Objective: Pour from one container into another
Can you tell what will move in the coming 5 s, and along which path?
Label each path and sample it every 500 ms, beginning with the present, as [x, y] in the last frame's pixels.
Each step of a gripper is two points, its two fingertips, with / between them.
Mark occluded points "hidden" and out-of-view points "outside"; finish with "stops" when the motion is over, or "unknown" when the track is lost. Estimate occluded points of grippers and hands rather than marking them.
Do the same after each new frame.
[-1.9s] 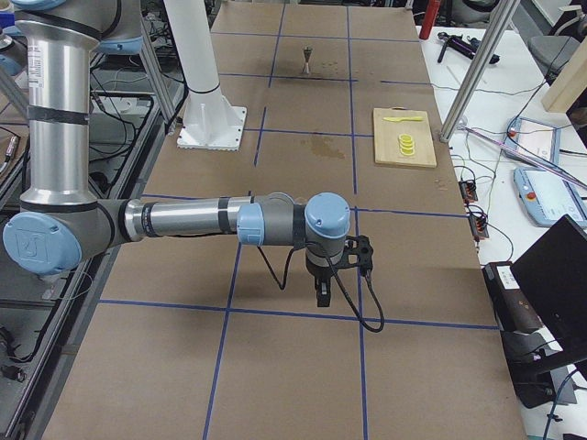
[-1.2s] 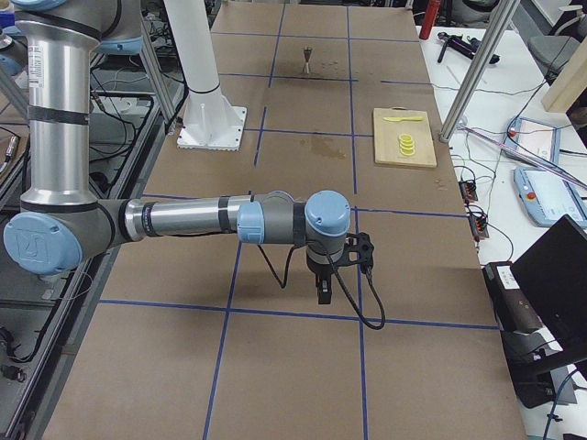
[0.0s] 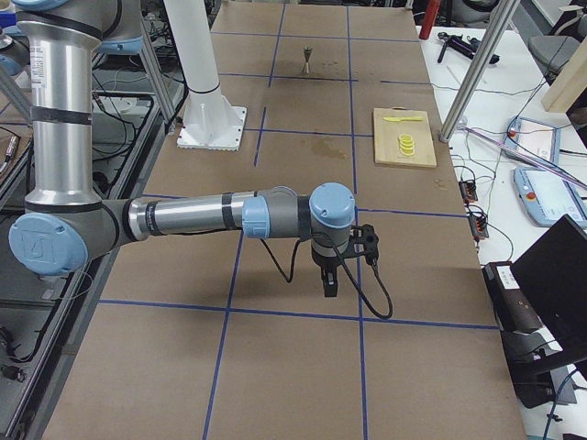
robot's left gripper: outside/[332, 5] [312, 9]/[312, 15] [296, 32]/[298, 41] [286, 41]/[290, 51] [288, 46]/[293, 55] [296, 50]/[300, 59] [298, 54]/[300, 65] [299, 59]/[302, 70] [304, 57]/[307, 68] [306, 66]/[309, 75] [308, 64]/[312, 73]
robot's right gripper: [325, 259]/[329, 291] [326, 256]/[328, 288] [327, 248]/[328, 279] stops

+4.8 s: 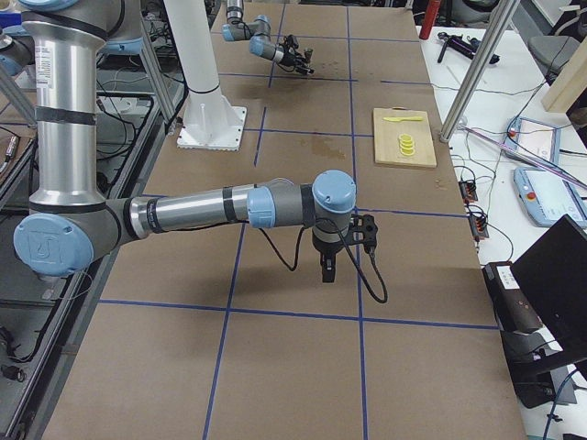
metal jigger: [307, 60] [308, 60] [309, 60] [310, 59] [311, 55] [313, 53] [315, 53] [317, 52] [320, 54] [325, 60] [329, 67]
robot's left gripper: [308, 65]/[311, 74] [309, 63]/[312, 72] [310, 65]/[312, 70] [311, 65]/[313, 69] [314, 60]/[315, 62] [315, 60]/[316, 61] [317, 64]/[318, 65] [324, 58]/[324, 60] [326, 60]/[326, 62] [330, 68]/[329, 70] [336, 77]/[334, 80]
robot's right gripper: [326, 246]/[327, 277] [326, 246]/[327, 277] [326, 247]/[327, 277] [325, 247]/[327, 278] [325, 248]/[326, 279] [326, 247]/[327, 277] [326, 247]/[327, 277] [326, 245]/[327, 276] [332, 233]/[335, 262] [332, 194]/[333, 219] [314, 165]/[314, 187]

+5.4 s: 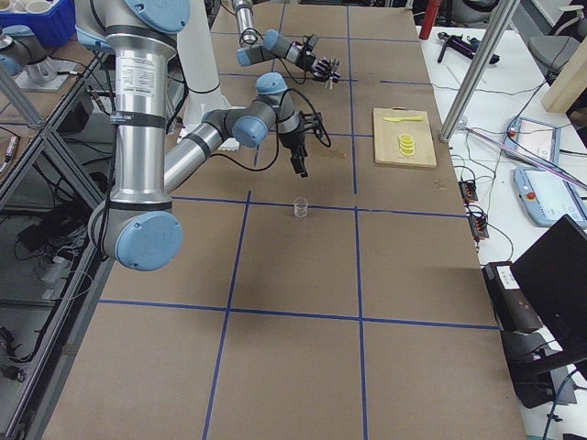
metal jigger: [332, 73] [332, 75] [332, 78] [332, 82] stops
small clear glass cup: [301, 207] [301, 207] [301, 207] [301, 207] [301, 207] [301, 207] [301, 207] [301, 207] [301, 207] [302, 203] [307, 191]
robot's left gripper: [338, 81]/[336, 84] [338, 82]/[337, 85] [338, 87]/[336, 90] [337, 93]/[335, 96] stops
robot's right gripper: [305, 158]/[306, 177] [300, 165]/[302, 184] [301, 173]/[304, 191] [301, 181]/[305, 199] [297, 191]/[301, 209] [298, 196]/[302, 213] [299, 198]/[303, 214] [300, 200]/[304, 216] [303, 203]/[305, 213] [305, 201]/[307, 210] [306, 190]/[309, 200]

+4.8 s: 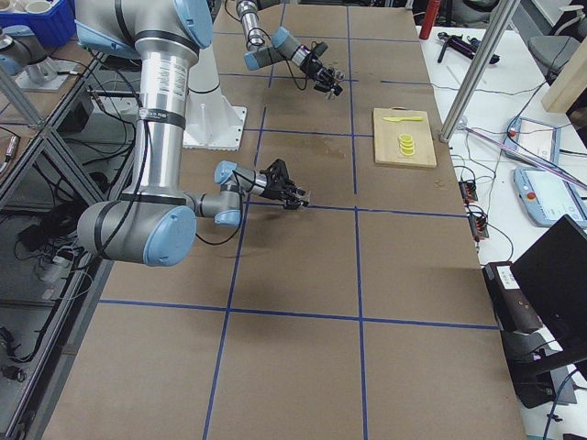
metal jigger: [335, 84] [331, 88] [328, 92] [326, 96] [325, 100] [324, 104] stops
small clear glass cup: [304, 198] [313, 177] [322, 157] [330, 137] [337, 119] [343, 101] [345, 93] [344, 88] [342, 84] stops
robot's left gripper: [340, 95]/[338, 97] [336, 99]/[334, 101] [333, 102]/[330, 105] [328, 107]/[325, 109] [329, 112]/[326, 114] stops
robot's right gripper: [305, 195]/[308, 204] [313, 176]/[317, 185] [322, 154]/[329, 161] [329, 127]/[337, 132] [333, 112]/[342, 116] [341, 104]/[351, 105] [345, 97]/[355, 95] [343, 93]/[353, 90] [342, 89]/[352, 84] [339, 89]/[349, 82] [340, 87]/[349, 78]

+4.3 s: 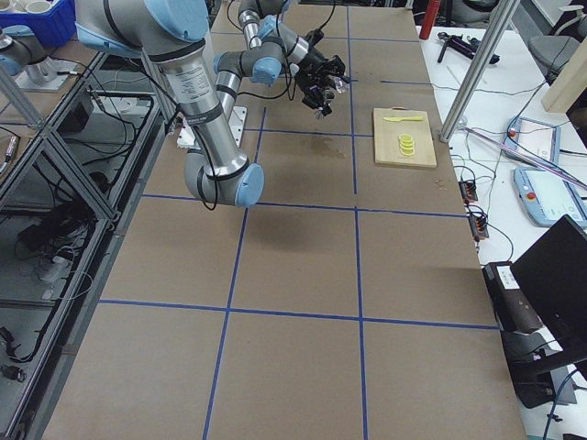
metal jigger: [324, 104] [324, 104] [324, 104] [324, 104] [324, 104] [324, 104] [325, 104] [327, 103] [328, 102] [331, 96] [335, 86]
small clear glass cup: [340, 83] [340, 82] [340, 81] [340, 80] [338, 77] [338, 74] [338, 73] [338, 72] [344, 71] [349, 75] [349, 87]
robot's left gripper: [329, 116]/[325, 118] [329, 116]/[325, 118] [329, 116]/[325, 118] [329, 116]/[325, 118] [329, 116]/[326, 118] [329, 116]/[326, 118] [330, 116]/[326, 117] [331, 114]/[328, 116] [333, 113]/[330, 115] [335, 111]/[332, 113] [338, 103]/[335, 105]
robot's right gripper: [340, 89]/[349, 83] [340, 88]/[349, 79] [341, 87]/[349, 77] [342, 85]/[350, 74] [338, 83]/[346, 71] [340, 81]/[347, 69] [339, 80]/[346, 68] [338, 79]/[345, 70] [344, 75]/[351, 68] [352, 76]/[360, 73] [354, 85]/[359, 88]

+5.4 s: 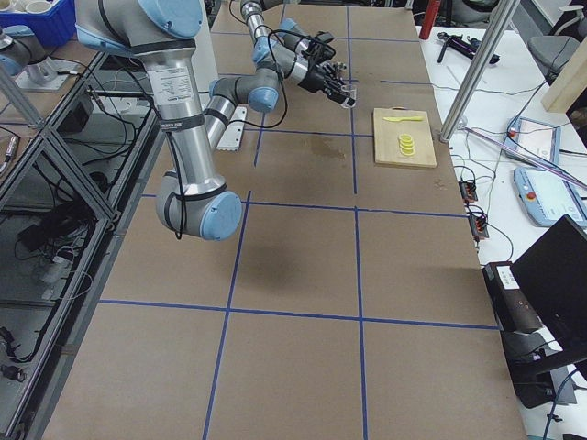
metal jigger: [338, 78] [344, 65] [344, 58] [341, 53] [339, 48] [336, 47] [332, 48] [329, 51] [326, 55] stops
small clear glass cup: [349, 97] [343, 127] [338, 146] [334, 159] [330, 172] [326, 179] [321, 183] [319, 184] stops
robot's left gripper: [343, 88]/[340, 90] [351, 72]/[349, 74] [352, 63]/[351, 65] [349, 58]/[349, 60] [344, 53]/[344, 55] [341, 50]/[341, 52] [338, 53]/[338, 55] [333, 57]/[333, 59] [329, 61]/[330, 63] stops
robot's right gripper: [350, 99]/[354, 105] [343, 125]/[345, 133] [342, 146]/[343, 154] [340, 158]/[340, 167] [334, 172]/[334, 183] [332, 177]/[332, 188] [327, 182]/[327, 194] [321, 181]/[322, 192] stops

